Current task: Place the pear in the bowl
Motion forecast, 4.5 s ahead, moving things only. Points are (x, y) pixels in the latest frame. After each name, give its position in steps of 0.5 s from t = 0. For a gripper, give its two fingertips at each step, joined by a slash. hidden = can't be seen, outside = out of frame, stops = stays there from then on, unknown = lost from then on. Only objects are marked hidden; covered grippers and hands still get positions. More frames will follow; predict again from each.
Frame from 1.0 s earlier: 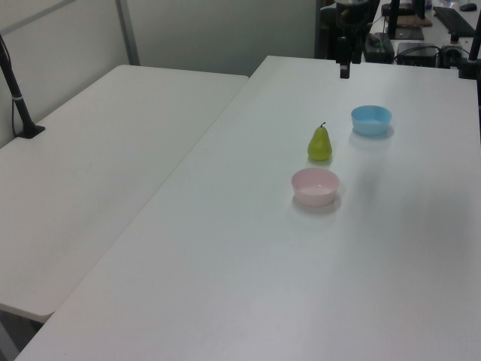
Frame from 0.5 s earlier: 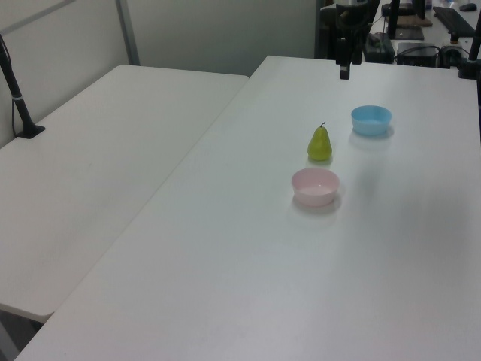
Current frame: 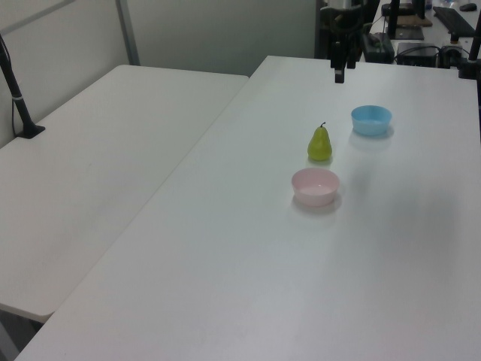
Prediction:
green pear: (319, 145) (319, 145) (319, 145) (319, 145) (320, 126) (314, 119) (309, 146) (311, 176) (311, 181) (311, 181)
gripper: (351, 71)/(340, 84) (335, 96)/(326, 111) (327, 122)/(321, 138) (322, 140)/(318, 154) (320, 132)/(316, 146) (318, 108)/(312, 121) (310, 140)/(306, 156) (313, 175)/(310, 193) (310, 160)/(305, 181) (330, 87)/(320, 102)

